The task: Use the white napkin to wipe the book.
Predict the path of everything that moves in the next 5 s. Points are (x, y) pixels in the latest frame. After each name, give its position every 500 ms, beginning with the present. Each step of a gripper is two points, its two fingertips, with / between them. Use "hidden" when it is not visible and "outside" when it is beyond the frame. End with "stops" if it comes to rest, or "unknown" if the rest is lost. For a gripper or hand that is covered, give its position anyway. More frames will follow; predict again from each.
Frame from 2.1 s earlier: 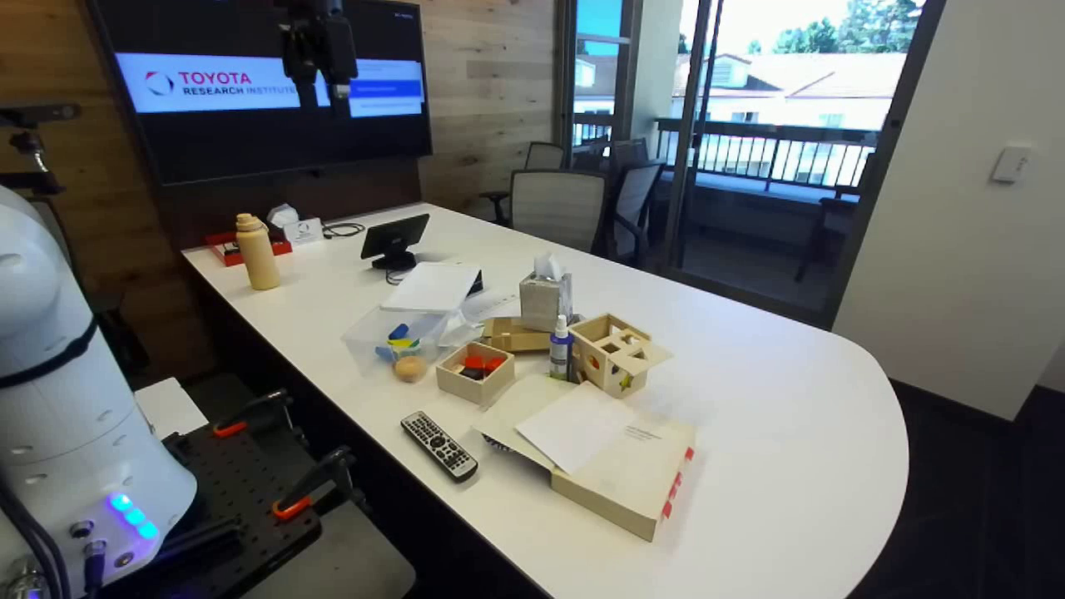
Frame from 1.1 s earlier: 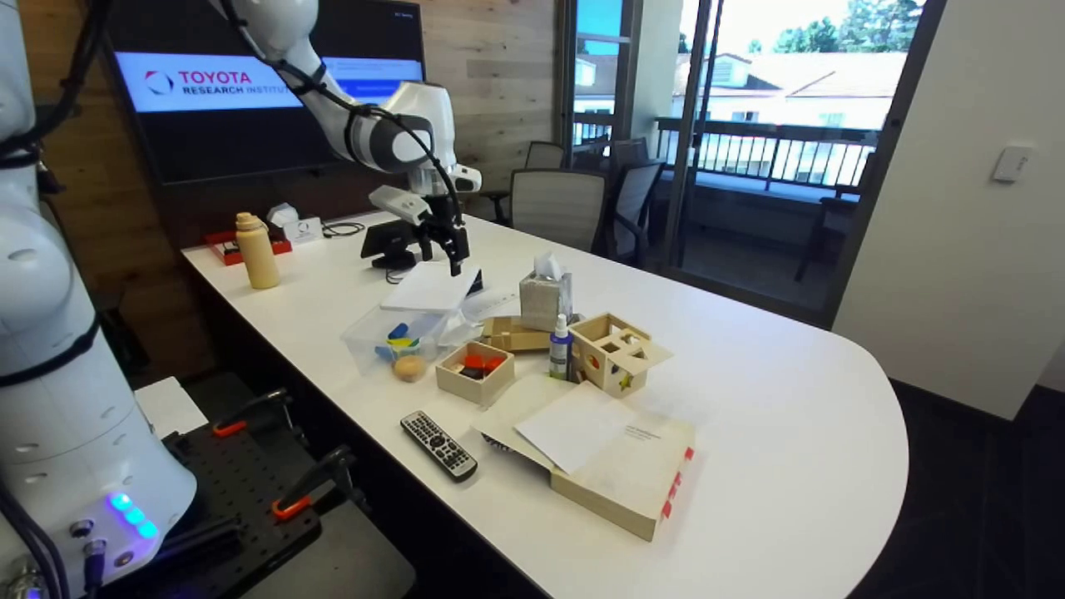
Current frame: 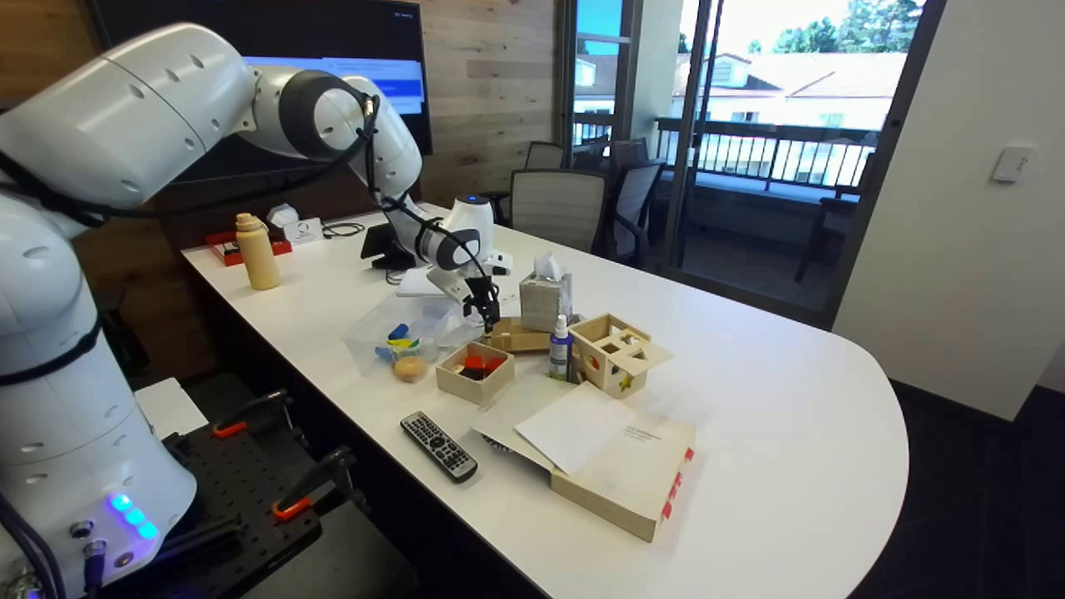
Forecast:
white napkin: (471, 319) (471, 321) (471, 323) (477, 321) (504, 302) (550, 291) (579, 311) (589, 344) (610, 374) (634, 400) (637, 426)
gripper: (489, 330)/(469, 315) (469, 343)/(460, 335) (462, 340)/(461, 340) (484, 317)/(484, 317) (522, 283)/(521, 283) (560, 259)/(560, 259) (576, 286)/(576, 286) (586, 321)/(586, 321) (631, 341)/(630, 341) (646, 369)/(646, 368) (639, 402)/(639, 401)

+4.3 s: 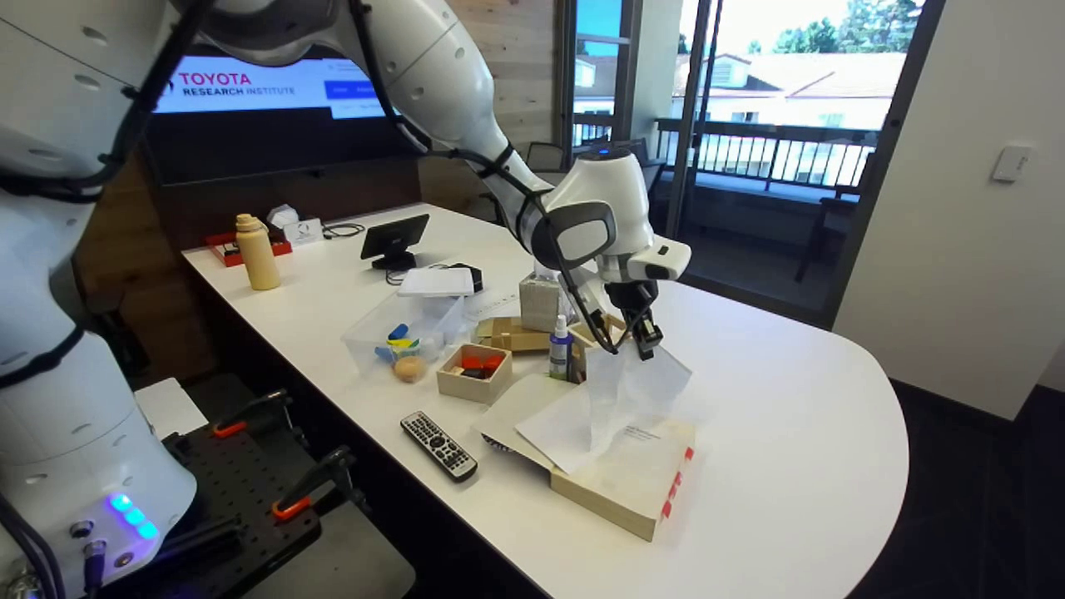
white napkin: (632, 391) (636, 417) (637, 426) (634, 425) (627, 424) (645, 429) (660, 438) (661, 447) (633, 437) (623, 432) (629, 442)
white paper sheet: (576, 426) (576, 426) (576, 426) (576, 426) (576, 426) (576, 426) (576, 426) (576, 426) (566, 421) (555, 418) (553, 418)
gripper: (648, 355)/(648, 355) (642, 394)/(641, 394) (630, 410)/(630, 410) (601, 409)/(601, 409) (598, 419)/(598, 419) (623, 421)/(622, 420) (647, 430)/(646, 430) (641, 446)/(641, 446) (613, 433)/(612, 433) (597, 425)/(597, 424) (605, 438)/(605, 437)

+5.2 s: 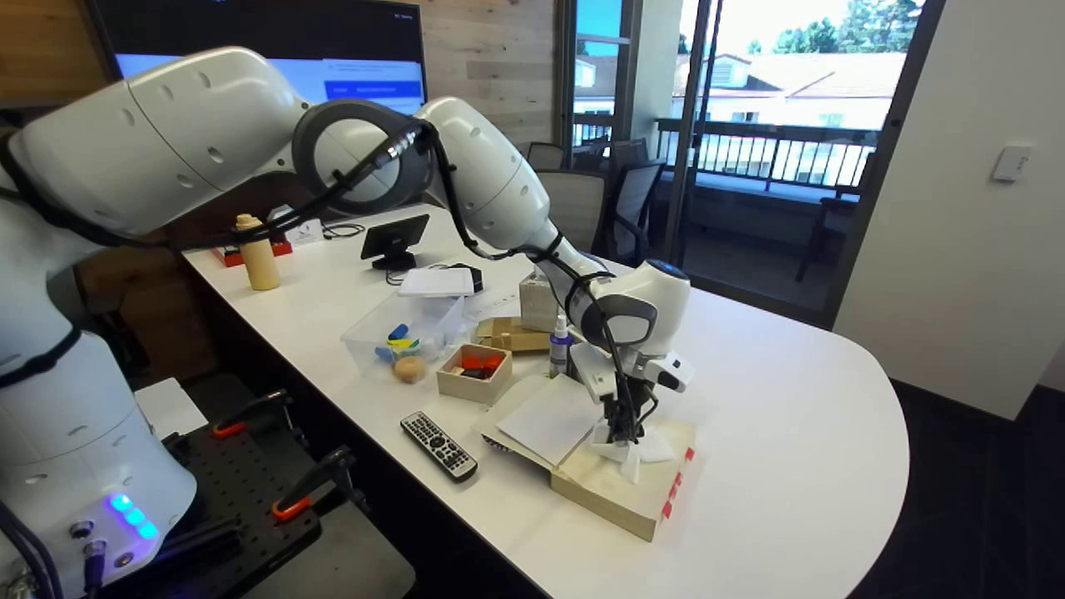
white napkin: (634, 449) (642, 465) (619, 458) (591, 450) (578, 458) (593, 463) (602, 477) (614, 485) (624, 489) (631, 460) (629, 434)
gripper: (612, 447)/(612, 446) (619, 462)/(619, 461) (597, 455)/(597, 455) (567, 444)/(567, 443) (558, 453)/(557, 453) (573, 456)/(573, 455) (582, 464)/(582, 464) (601, 473)/(601, 472) (616, 472)/(616, 471) (626, 434)/(625, 433) (611, 403)/(610, 402)

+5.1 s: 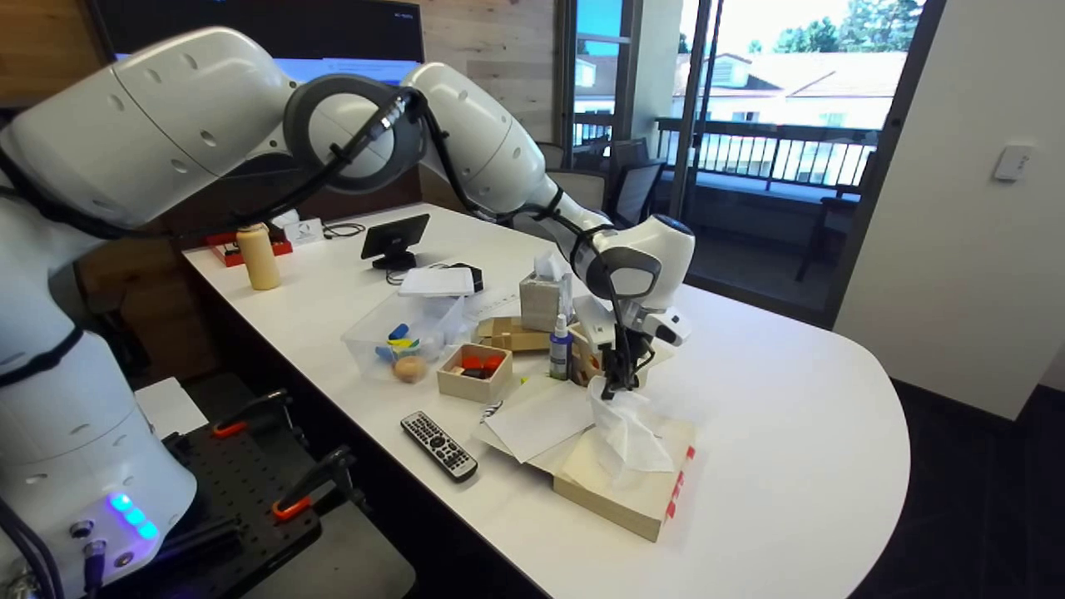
white napkin: (627, 428) (631, 435) (649, 455) (656, 447) (644, 356) (587, 284) (527, 303) (471, 322) (468, 328) (471, 326) (474, 321)
gripper: (607, 398)/(607, 398) (617, 403)/(617, 403) (640, 436)/(639, 435) (665, 421)/(664, 421) (659, 319)/(658, 319) (574, 248)/(574, 248) (490, 260)/(490, 259) (476, 303)/(476, 303) (471, 320)/(470, 320) (473, 318)/(465, 314) (492, 281)/(468, 271)

